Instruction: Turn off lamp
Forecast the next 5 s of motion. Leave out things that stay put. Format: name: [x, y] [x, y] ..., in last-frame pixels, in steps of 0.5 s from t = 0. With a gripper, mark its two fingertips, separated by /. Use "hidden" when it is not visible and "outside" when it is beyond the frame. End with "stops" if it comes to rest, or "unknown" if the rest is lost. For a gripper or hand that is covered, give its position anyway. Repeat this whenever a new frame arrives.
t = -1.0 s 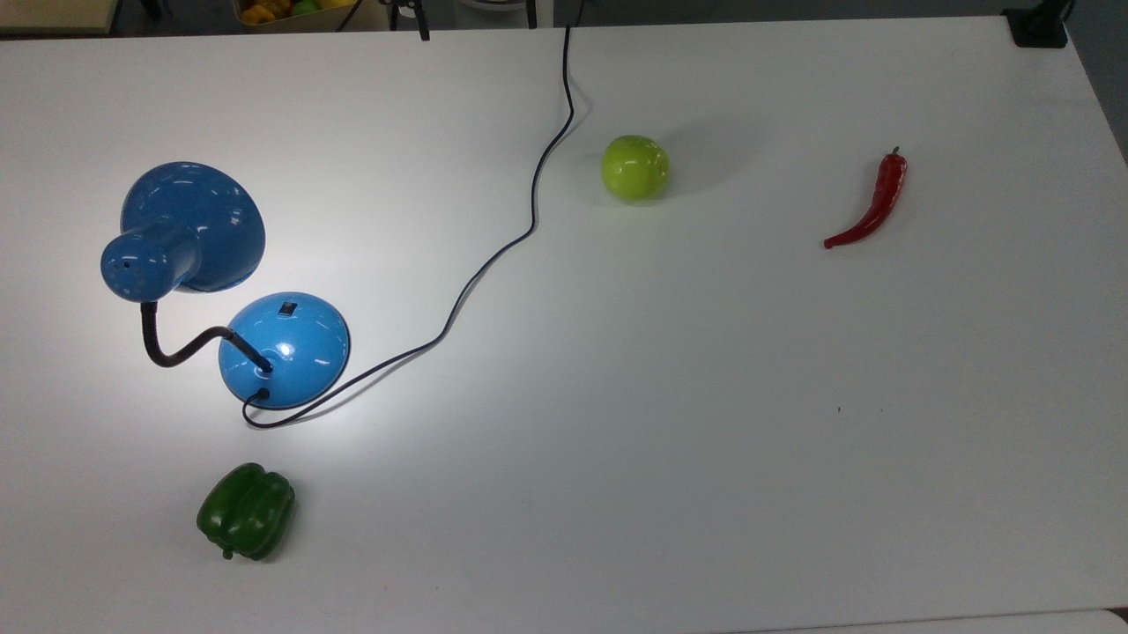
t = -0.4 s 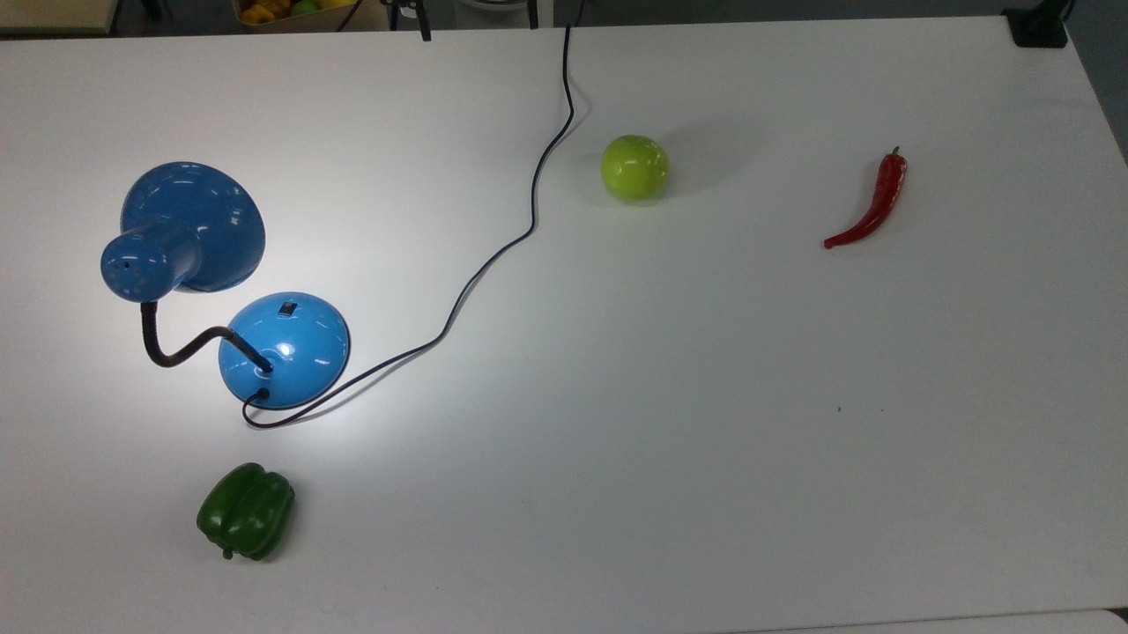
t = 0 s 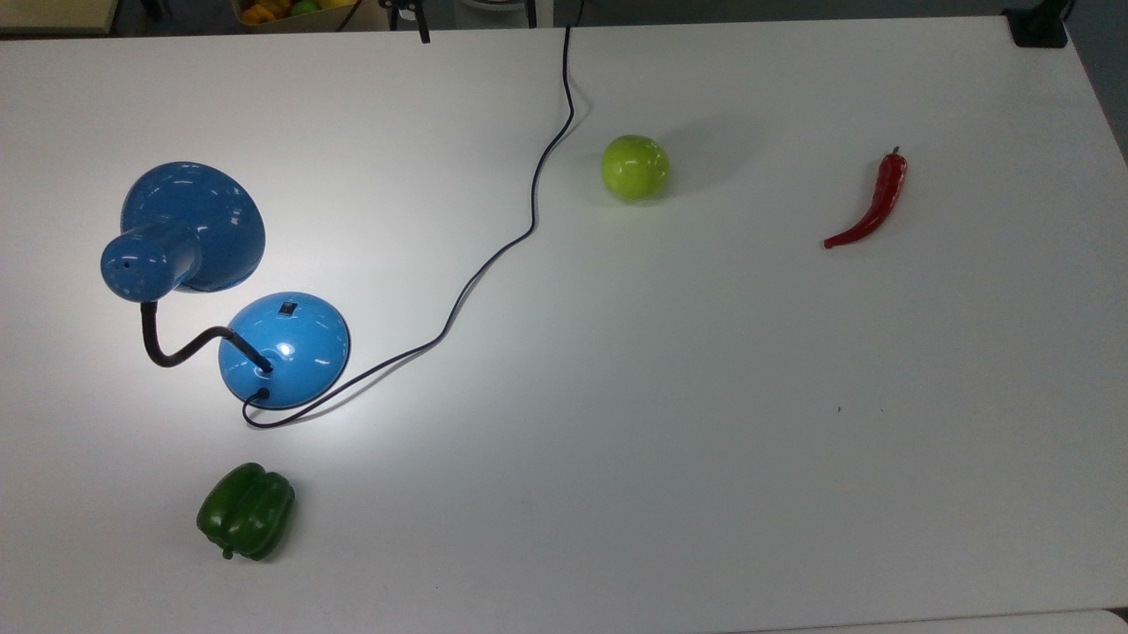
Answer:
black robot gripper: [425, 41]/[532, 26] [445, 48]/[517, 39] [482, 55]/[496, 52] [473, 68]/[482, 67] [424, 108]/[432, 107] [371, 169]/[378, 167] [342, 231]/[349, 230] [319, 265]/[326, 266] [293, 287]/[302, 289] [280, 304]/[287, 306] [282, 311]/[291, 313]

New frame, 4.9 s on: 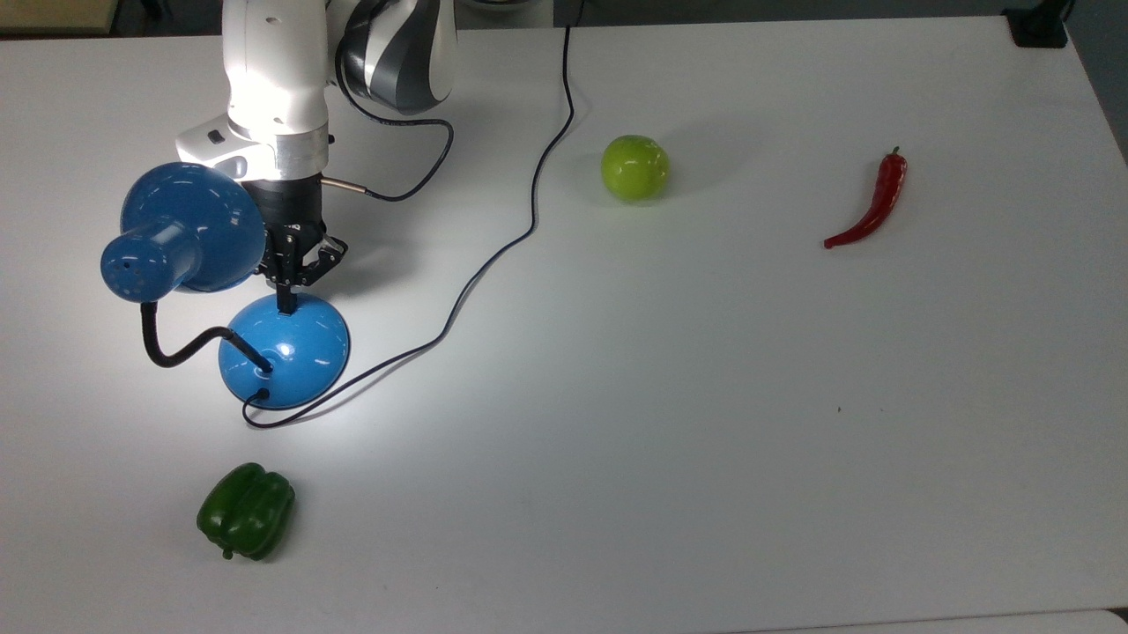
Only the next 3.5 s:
black robot gripper: [282, 310]/[291, 312] [284, 313]/[291, 315] [292, 298]/[299, 298] [307, 229]/[332, 230] [292, 129]/[367, 129] [330, 42]/[420, 49] [388, 8]/[490, 19] [412, 14]/[521, 15]

